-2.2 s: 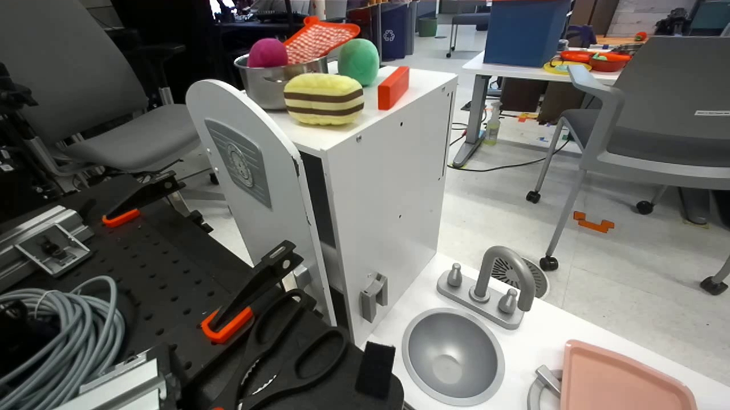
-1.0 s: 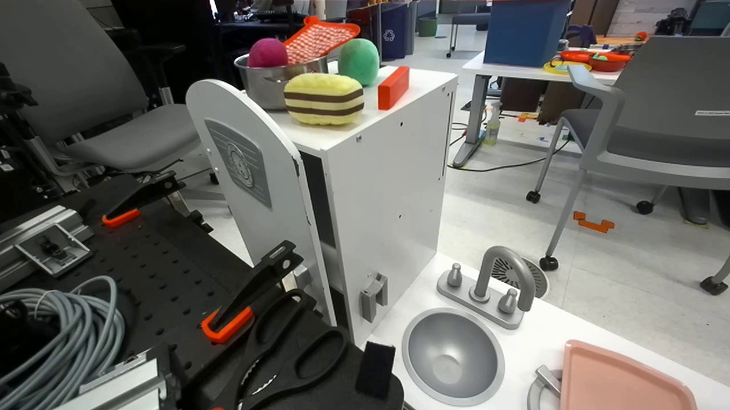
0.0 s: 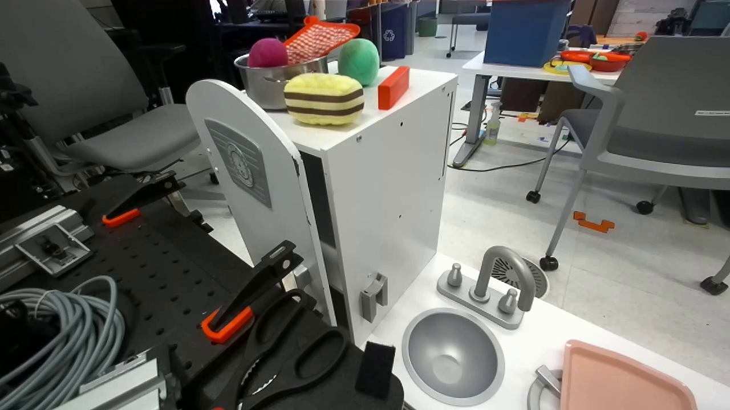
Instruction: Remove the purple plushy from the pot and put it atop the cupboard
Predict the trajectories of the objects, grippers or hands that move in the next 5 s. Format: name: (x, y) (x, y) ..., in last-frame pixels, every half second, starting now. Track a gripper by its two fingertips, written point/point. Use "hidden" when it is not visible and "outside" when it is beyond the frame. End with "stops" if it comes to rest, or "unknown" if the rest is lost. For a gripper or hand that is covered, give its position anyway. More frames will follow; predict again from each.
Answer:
purple plush beet: (269, 63) (269, 63) (269, 63) (269, 62) (271, 53) (268, 27) hidden hidden hidden (358, 75) (359, 76)
robot gripper: (237, 22)/(297, 25) (235, 32)/(292, 35) (241, 42)/(290, 46) (254, 44)/(279, 50) (260, 36)/(276, 43) (259, 8)/(273, 14) outside outside outside outside outside

